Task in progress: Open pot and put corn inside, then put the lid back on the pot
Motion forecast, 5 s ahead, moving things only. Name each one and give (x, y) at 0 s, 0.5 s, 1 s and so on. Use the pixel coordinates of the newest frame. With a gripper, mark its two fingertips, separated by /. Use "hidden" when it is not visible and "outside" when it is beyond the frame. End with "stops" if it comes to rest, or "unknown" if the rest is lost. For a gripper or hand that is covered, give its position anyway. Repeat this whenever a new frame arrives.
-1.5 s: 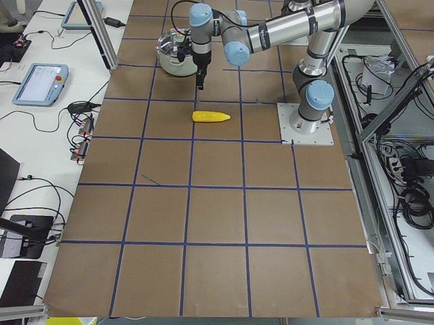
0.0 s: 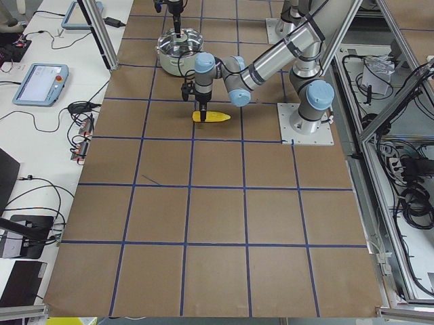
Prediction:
yellow corn cob: (211, 116) (210, 117) (210, 113) (210, 103) (210, 94) (208, 75) (205, 56) (196, 43) (185, 31) (182, 36) (181, 44)
glass pot lid: (180, 41) (180, 41) (178, 39) (175, 32) (172, 25) hidden hidden hidden hidden hidden hidden
left gripper: (178, 37)/(178, 30) (178, 38)/(178, 33) (176, 36)/(176, 32) (173, 29)/(173, 25) (170, 22)/(170, 17) outside outside outside outside outside outside
right gripper: (203, 122)/(203, 112) (203, 121)/(203, 114) (202, 117)/(202, 111) (201, 107)/(201, 100) (200, 97)/(199, 90) (198, 79)/(197, 72) (195, 60)/(194, 53) (186, 46)/(185, 40) (175, 34)/(174, 28) (171, 34)/(170, 28) (169, 36)/(168, 30)

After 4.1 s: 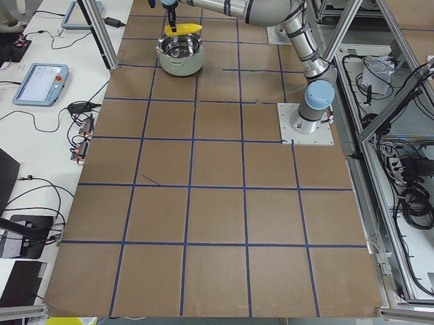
yellow corn cob: (183, 29) (182, 37) (180, 46) (180, 50) stops
right gripper: (174, 32)/(172, 26) (171, 34)/(170, 28) (169, 37)/(168, 30) (164, 43)/(163, 36) (167, 54)/(166, 47) (181, 66)/(179, 58) (191, 70)/(190, 62) (199, 66)/(199, 58) (200, 61)/(200, 54) stops

